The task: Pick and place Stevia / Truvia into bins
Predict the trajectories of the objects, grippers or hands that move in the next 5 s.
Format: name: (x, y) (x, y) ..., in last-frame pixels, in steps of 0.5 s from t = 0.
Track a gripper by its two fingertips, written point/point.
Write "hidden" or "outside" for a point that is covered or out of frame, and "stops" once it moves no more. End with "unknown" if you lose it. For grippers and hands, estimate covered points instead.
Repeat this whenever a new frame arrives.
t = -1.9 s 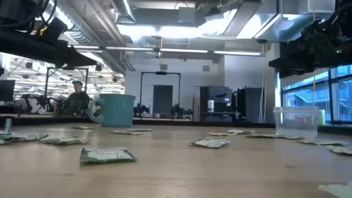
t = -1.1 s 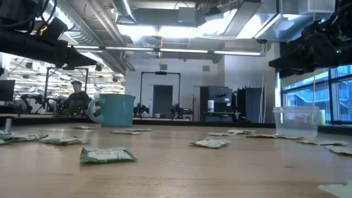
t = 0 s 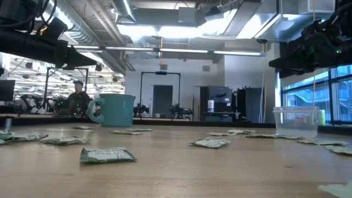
robot's left gripper: (95, 64)/(95, 64) (95, 64)/(95, 64) (95, 64)/(95, 64) (95, 64)/(95, 64) (96, 62)/(96, 62) (99, 35)/(97, 31) (116, 34)/(113, 32) (140, 59)/(139, 57) (155, 57)/(154, 55) stops
robot's right gripper: (269, 64)/(269, 64) (269, 64)/(269, 65) (269, 64)/(269, 65) (269, 64)/(269, 65) (269, 64)/(269, 65) (269, 64)/(269, 65) (269, 64)/(269, 65) (269, 63)/(269, 64) (266, 37)/(266, 38) (247, 71)/(247, 72) (238, 97)/(238, 98)

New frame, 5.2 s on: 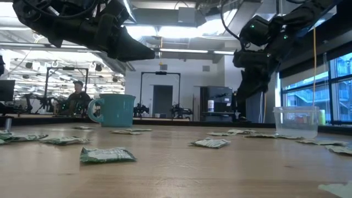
pale green sweetener packet: (243, 131) (243, 131) (243, 131) (243, 131) (243, 131) (239, 121) (263, 81) (296, 106) (293, 116) (293, 124) (293, 131)
robot's right gripper: (236, 99)/(237, 101) (237, 101)/(240, 104) (244, 122)/(247, 123) (247, 131)/(250, 131) (251, 134)/(252, 134) (241, 115)/(242, 115) (271, 81)/(271, 81) (296, 105)/(296, 105) (298, 111)/(298, 111) (287, 98)/(287, 98) (242, 90)/(241, 90)

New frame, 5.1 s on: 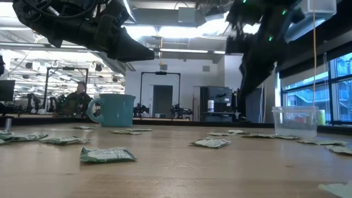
pale green sweetener packet: (239, 132) (239, 132) (239, 132) (239, 131) (249, 103) (278, 98) (294, 109) (295, 121) (294, 132) stops
robot's right gripper: (242, 99)/(241, 99) (246, 126)/(245, 125) (248, 133)/(247, 133) (247, 132)/(247, 132) (256, 98)/(256, 98) (296, 92)/(296, 92) (304, 112)/(304, 112) (304, 112)/(303, 112) (284, 90)/(282, 91) (261, 70)/(257, 71) (266, 103)/(260, 103)

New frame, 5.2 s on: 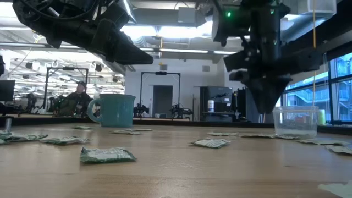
pale green sweetener packet: (285, 137) (285, 137) (285, 137) (285, 137) (287, 136) (287, 136) (263, 127) (262, 95) (276, 108) (289, 121) (297, 129)
pale green sweetener packet: (258, 136) (258, 136) (258, 136) (258, 136) (257, 136) (257, 136) (243, 135) (237, 136) stops
robot's right gripper: (269, 114)/(263, 113) (272, 123)/(266, 123) (272, 123)/(266, 123) (269, 124)/(263, 123) (278, 137)/(271, 136) (277, 139)/(274, 139) (256, 124)/(255, 124) (258, 92)/(258, 92) (285, 102)/(285, 102) (292, 114)/(292, 114) (289, 102)/(283, 101)

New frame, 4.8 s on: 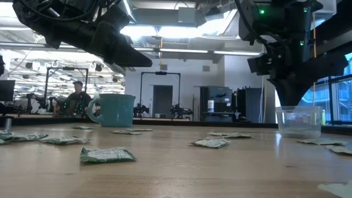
pale green sweetener packet: (237, 136) (237, 136) (237, 136) (248, 126) (266, 109) (284, 93) (297, 112) (297, 119) (300, 127) stops
robot's right gripper: (290, 111)/(286, 109) (257, 88)/(252, 87) (242, 114)/(235, 112) (251, 137)/(246, 136) (253, 117)/(252, 117) (294, 85)/(293, 85) (306, 111)/(306, 111) (305, 110)/(304, 110) (285, 96)/(282, 95) (229, 81)/(227, 80) (229, 118)/(226, 116)

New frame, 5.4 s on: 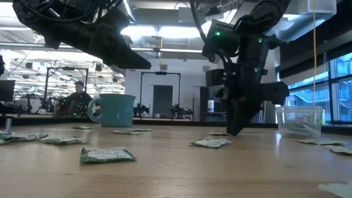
pale green sweetener packet: (222, 134) (222, 134) (222, 117) (276, 90) (291, 92) (298, 108) (299, 119) (299, 125) stops
robot's right gripper: (234, 135)/(230, 134) (234, 138)/(234, 137) (231, 114)/(231, 114) (285, 85)/(285, 85) (294, 85)/(294, 85) (305, 108)/(305, 108) (305, 111)/(305, 111) (294, 94)/(292, 95) (298, 81)/(291, 82) (301, 71)/(293, 73) (302, 72)/(293, 73)

